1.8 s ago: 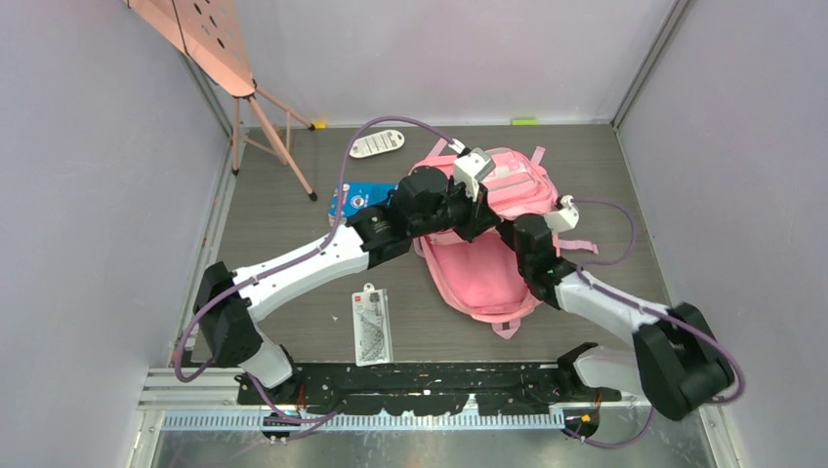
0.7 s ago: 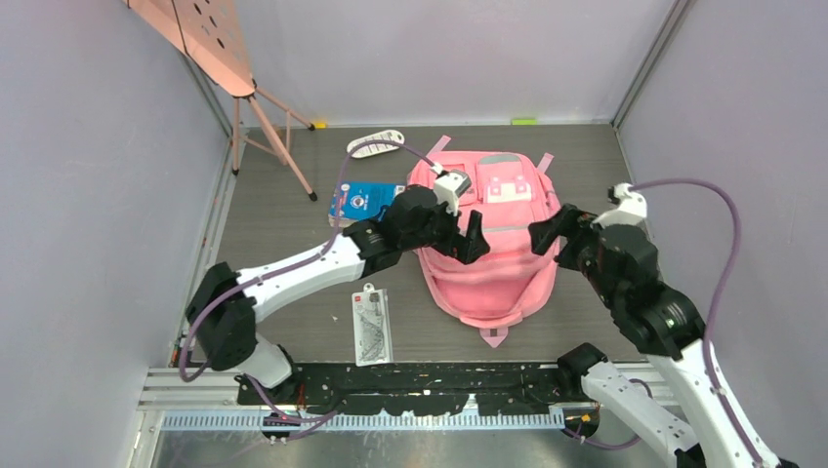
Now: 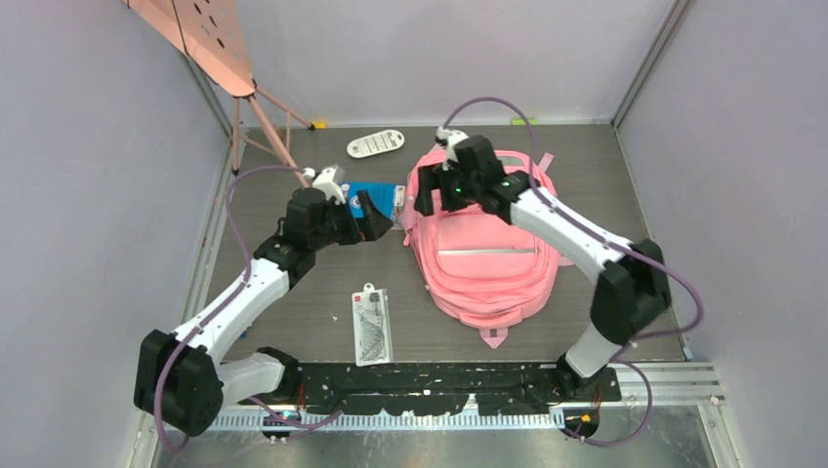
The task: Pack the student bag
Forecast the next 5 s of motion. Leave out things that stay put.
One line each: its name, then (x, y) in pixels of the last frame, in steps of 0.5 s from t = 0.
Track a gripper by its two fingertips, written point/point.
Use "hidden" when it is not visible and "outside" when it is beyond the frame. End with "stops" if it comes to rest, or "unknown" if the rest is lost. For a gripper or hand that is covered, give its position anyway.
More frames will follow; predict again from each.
blue book: (366, 204) (366, 204) (366, 204) (368, 206) (363, 223) (359, 226) (356, 228) (353, 233) (342, 235) (346, 240) (347, 240)
robot's left gripper: (362, 226)/(392, 222) (335, 227)/(360, 211) (340, 234)/(362, 216) (342, 224)/(364, 207) (326, 228)/(351, 212) (313, 241)/(338, 226) (326, 221)/(329, 219) (327, 225)/(329, 224) (320, 218)/(321, 218) (323, 221)/(325, 221) (315, 220)/(329, 217)
robot's right gripper: (416, 208)/(447, 200) (371, 198)/(396, 188) (368, 195)/(393, 182) (368, 199)/(391, 187) (362, 233)/(384, 221) (360, 234)/(383, 225) (360, 234)/(381, 226) (364, 237)/(387, 232) (363, 232)/(381, 233) (354, 223)/(364, 222) (362, 219)/(364, 219)

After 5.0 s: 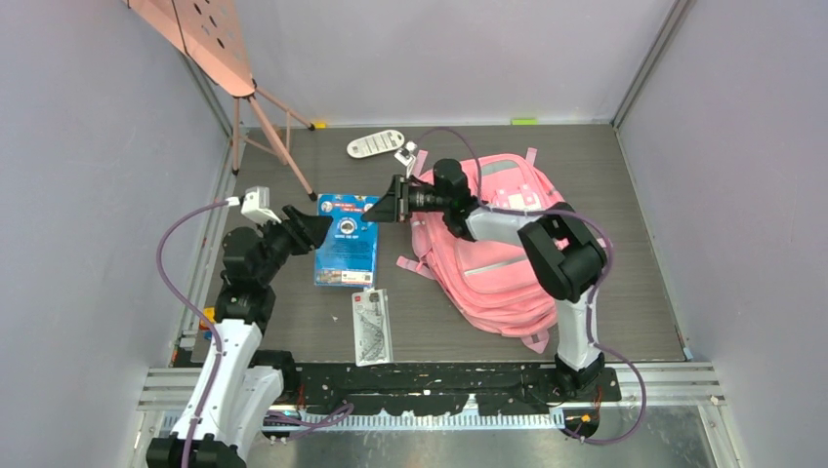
pink backpack: (493, 244) (493, 244) (493, 244) (493, 244) (493, 244) (493, 244) (493, 244) (493, 244) (489, 232) (485, 221) (485, 221)
blue book: (347, 240) (373, 228) (383, 247) (385, 249) (384, 238) (420, 213) (503, 187) (562, 180) stops
robot's left gripper: (315, 220)/(330, 217) (327, 213)/(352, 219) (359, 224)/(367, 239) (370, 241)/(371, 244) (363, 225)/(365, 228) (354, 214)/(369, 227) (411, 258)/(437, 283) (462, 263)/(484, 298) (455, 249)/(476, 281) (453, 240)/(475, 273) (481, 256)/(501, 292)
robot's right gripper: (362, 219)/(364, 219) (387, 209)/(389, 205) (405, 233)/(406, 228) (404, 230)/(406, 224) (392, 248)/(399, 231) (407, 230)/(412, 226) (513, 192)/(524, 191) (563, 199)/(575, 200) (561, 203)/(573, 203) stops

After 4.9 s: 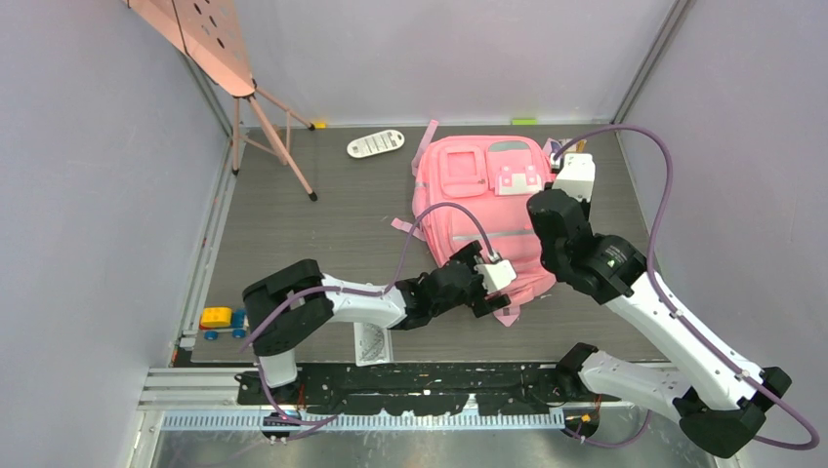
blue book: (564, 185) (564, 185) (564, 185) (564, 185) (564, 185) (565, 182) (559, 203) (539, 218) (514, 225) (516, 219) (520, 209)
robot's left gripper: (481, 256)/(500, 292) (483, 253)/(503, 286) (487, 253)/(503, 280) (499, 254)/(511, 273) (499, 260)/(511, 284) (502, 261)/(503, 262) (494, 179)/(495, 180) (491, 167)/(492, 168) (498, 190)/(499, 191) (512, 204)/(513, 205) (514, 201)/(515, 202)
robot's right gripper: (559, 206)/(571, 206) (560, 206)/(572, 207) (560, 206)/(572, 207) (559, 207)/(571, 208) (561, 208)/(573, 209) (558, 208)/(570, 209) (557, 204)/(569, 206) (510, 267)/(518, 269) (490, 246)/(497, 250) (509, 215)/(513, 221) (505, 199)/(509, 205)

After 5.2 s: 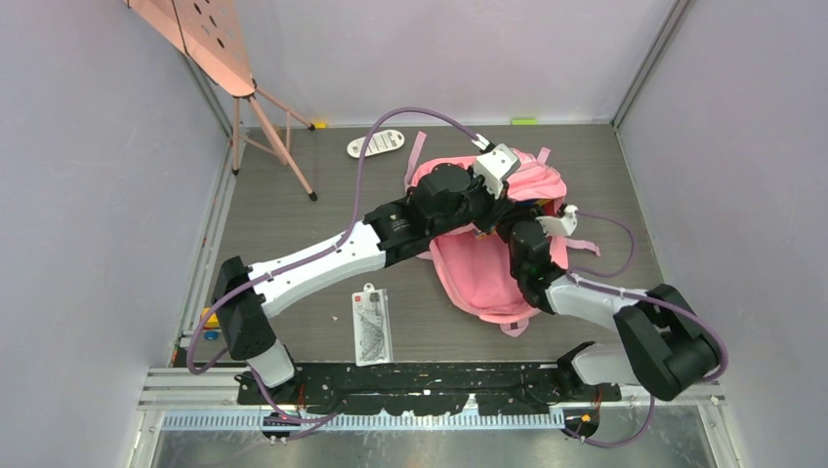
robot's left gripper: (514, 202)/(515, 203) (514, 200)/(515, 201) (514, 203)/(515, 204) (510, 197)/(511, 198) (502, 190)/(503, 191) (491, 203)/(513, 222) (429, 228)/(454, 260) (374, 256)/(406, 265) (385, 256)/(410, 260) (403, 245)/(420, 250) (404, 242)/(419, 246)
robot's right gripper: (503, 201)/(507, 207) (497, 185)/(507, 198) (512, 200)/(520, 209) (504, 180)/(510, 186) (502, 206)/(526, 222) (531, 241)/(563, 258) (555, 250)/(591, 267) (541, 265)/(577, 287) (530, 279)/(558, 305) (528, 280)/(552, 306) (527, 281)/(549, 306)

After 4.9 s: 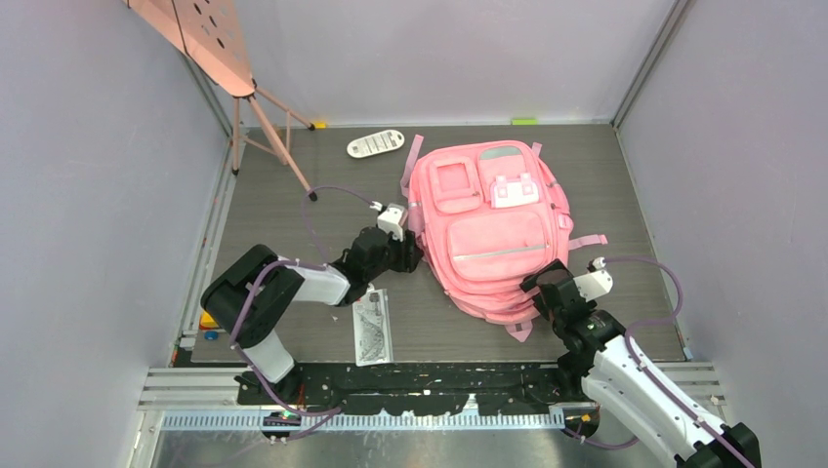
robot's left gripper: (407, 245)/(422, 250) (405, 237)/(418, 241) (410, 245)/(420, 248) (417, 242)/(425, 245) (424, 244)/(425, 244) (435, 261)/(436, 261) (427, 273)/(430, 275) (403, 247)/(416, 254) (417, 241)/(426, 247) stops

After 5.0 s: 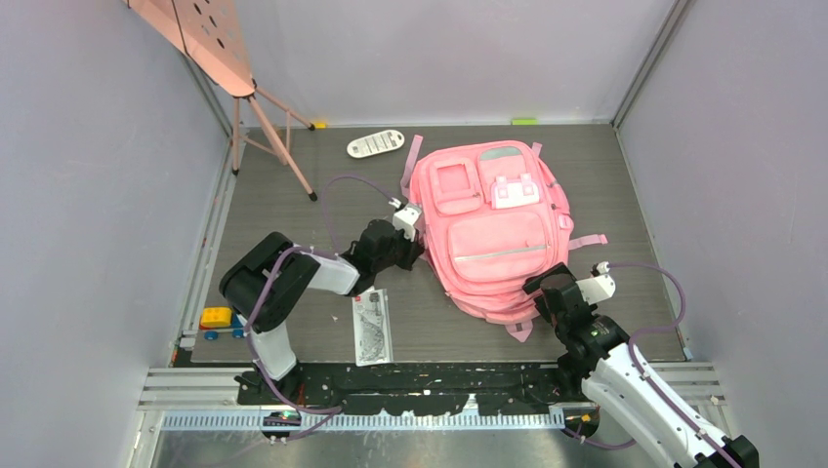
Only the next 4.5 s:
robot's left gripper: (421, 247)/(422, 247) (422, 258)/(423, 259) (438, 281)/(439, 282) (459, 312)/(460, 312) (499, 318)/(500, 318) (485, 302)/(508, 319) (425, 276)/(456, 284) (426, 279)/(450, 280) (437, 285)/(455, 283) (445, 283)/(449, 283)
robot's right gripper: (528, 282)/(549, 306) (529, 282)/(549, 306) (529, 281)/(549, 306) (529, 281)/(549, 305) (529, 281)/(549, 305) (531, 279)/(554, 303) (522, 269)/(551, 290) (500, 297)/(523, 306) (497, 316)/(516, 321) (495, 310)/(507, 312)

